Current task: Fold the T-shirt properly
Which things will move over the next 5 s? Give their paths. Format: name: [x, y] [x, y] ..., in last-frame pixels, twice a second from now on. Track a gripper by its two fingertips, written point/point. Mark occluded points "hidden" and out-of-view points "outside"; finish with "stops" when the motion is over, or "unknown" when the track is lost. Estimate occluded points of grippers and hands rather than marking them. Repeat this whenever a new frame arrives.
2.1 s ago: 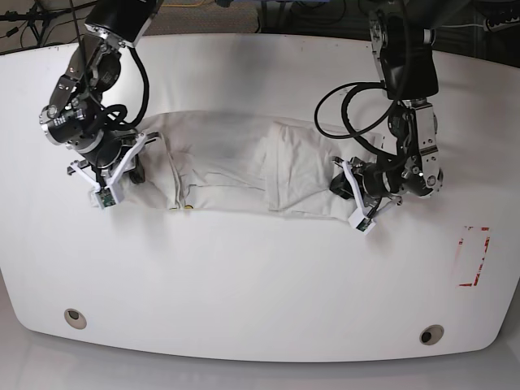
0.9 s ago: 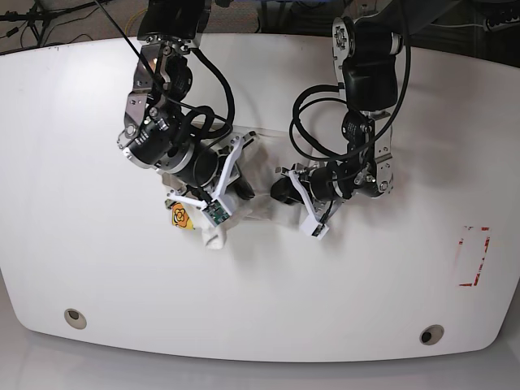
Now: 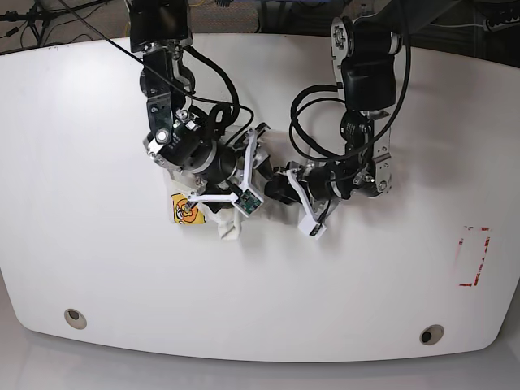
white T-shirt with yellow print: [263, 178] [264, 179] [271, 182] [299, 199] stops
robot's left gripper: [283, 195]/[275, 192] [284, 198]/[274, 195] [298, 206]/[282, 202] [350, 225]/[335, 225] [384, 245]/[373, 247] [448, 247]/[436, 249] [471, 220]/[459, 222] [473, 213]/[461, 216] [464, 212]/[452, 215] [448, 207]/[436, 210] [439, 201]/[426, 202]
robot's right gripper: [266, 181]/[246, 200] [278, 182]/[252, 208] [284, 180]/[259, 209] [269, 199]/[239, 223] [268, 195]/[239, 217] [290, 194]/[264, 217] [334, 175]/[315, 203] [357, 195]/[341, 224] [359, 206]/[342, 240] [300, 211]/[282, 242] [275, 223]/[265, 236]

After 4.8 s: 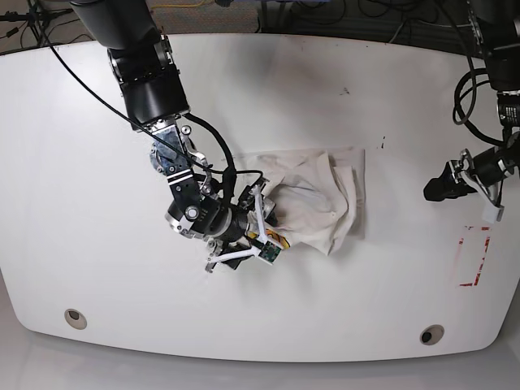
white T-shirt with yellow print: [299, 199] [299, 199] [299, 199] [299, 199] [299, 199] [300, 199] [307, 195] [316, 191] [315, 192] [312, 193] [310, 193]
robot's left gripper: [443, 203]/[430, 205] [439, 200]/[425, 202] [439, 200]/[425, 202] [439, 200]/[425, 202] [438, 200]/[425, 202] [439, 200]/[425, 201] [438, 200]/[425, 202] [438, 200]/[425, 201] [409, 186]/[396, 187] [377, 190]/[363, 190] [367, 195]/[351, 193]
robot's right gripper: [273, 226]/[254, 252] [280, 226]/[274, 234] [323, 221]/[317, 229] [334, 218]/[323, 231] [342, 225]/[316, 256] [324, 228]/[309, 245] [337, 225]/[335, 227] [342, 225]/[340, 228] [359, 234]/[334, 261] [279, 257]/[249, 278] [268, 229]/[256, 239]

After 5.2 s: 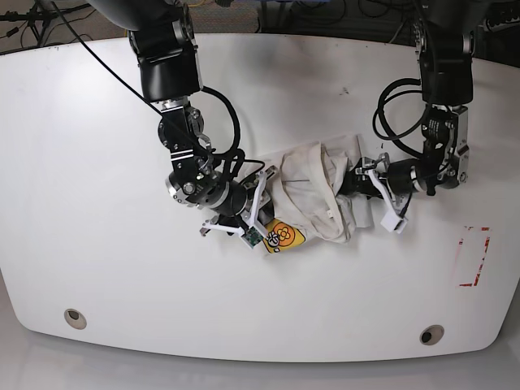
white T-shirt with yellow print: [309, 193] [294, 190] [283, 184] [284, 184] [280, 183] [273, 182] [267, 179] [273, 167] [279, 163] stops
robot's left gripper: [355, 199]/[339, 195] [332, 220]/[316, 211] [347, 260]/[330, 251] [377, 277]/[360, 270] [331, 222]/[320, 213] [309, 176]/[298, 167] [306, 213]/[295, 205] [304, 245]/[293, 236] [324, 260]/[312, 253] [317, 179]/[306, 170] [307, 154]/[297, 145]
robot's right gripper: [273, 216]/[261, 225] [253, 182]/[241, 191] [245, 165]/[233, 174] [242, 208]/[229, 217] [240, 223]/[227, 232] [231, 210]/[219, 218] [224, 185]/[213, 193] [237, 161]/[225, 169] [228, 183]/[216, 192] [217, 190]/[205, 199] [186, 191]/[173, 199]

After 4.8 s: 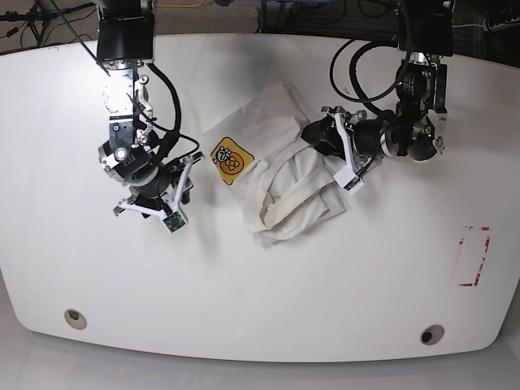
white T-shirt with yellow print: [277, 163] [276, 163] [288, 171] [292, 183] [295, 190] [297, 190] stops
robot's left gripper: [315, 155]/[305, 146] [304, 161]/[293, 153] [308, 191]/[297, 183] [319, 224]/[307, 216] [357, 251]/[342, 243] [386, 251]/[367, 244] [415, 249]/[394, 243] [398, 252]/[378, 248] [354, 254]/[334, 258] [326, 258]/[303, 262] [308, 249]/[295, 249]
robot's right gripper: [187, 203]/[173, 211] [202, 164]/[189, 171] [242, 147]/[230, 155] [241, 154]/[228, 162] [221, 196]/[191, 215] [238, 208]/[209, 226] [250, 223]/[221, 239] [250, 227]/[243, 231] stops

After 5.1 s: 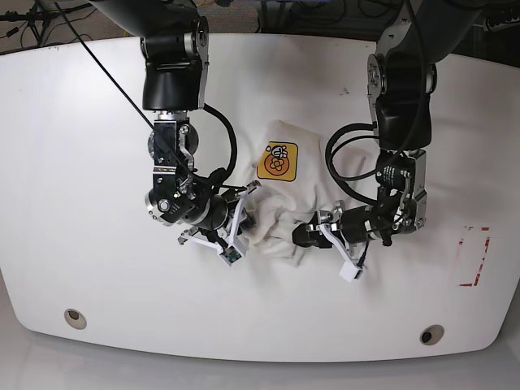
white T-shirt with yellow print: [300, 189] [300, 189] [300, 189] [297, 187] [294, 184] [292, 180] [291, 177] stops
robot's left gripper: [309, 249]/[298, 249] [326, 251]/[322, 251] [342, 249]/[326, 254] [313, 231]/[297, 234] [308, 239]/[293, 241] [297, 220]/[291, 220] [300, 224]/[298, 224] [316, 213]/[315, 213] [331, 225]/[329, 225] [331, 261]/[329, 261] [335, 253]/[317, 257]
robot's right gripper: [248, 226]/[242, 230] [248, 226]/[241, 230] [248, 226]/[242, 230] [248, 227]/[242, 231] [248, 227]/[242, 231] [249, 227]/[243, 231] [243, 227]/[242, 227] [254, 226]/[253, 227] [254, 224]/[253, 225] [248, 234]/[246, 235] [244, 236]/[243, 237]

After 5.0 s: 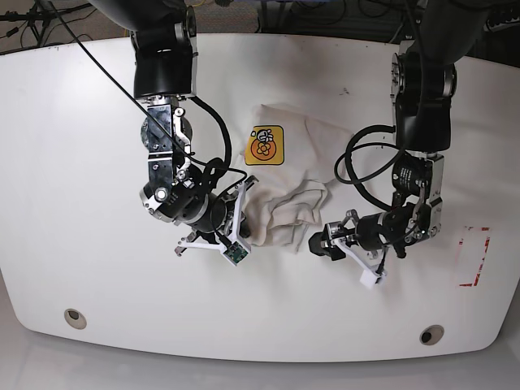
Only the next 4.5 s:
robot's left gripper: [335, 253]/[317, 257] [311, 239]/[290, 238] [315, 230]/[294, 229] [327, 230]/[305, 230] [314, 233]/[293, 233] [315, 226]/[294, 227] [306, 226]/[302, 226] [308, 241]/[306, 241] [307, 247]/[305, 247] [313, 263]/[310, 263]
robot's right gripper: [244, 236]/[243, 237] [244, 236]/[243, 237] [245, 234]/[244, 235] [245, 234]/[244, 235] [244, 228]/[243, 229] [244, 226]/[243, 227] [236, 228]/[235, 229] [237, 229]/[235, 230] [236, 230]/[235, 231] [235, 234]/[234, 235]

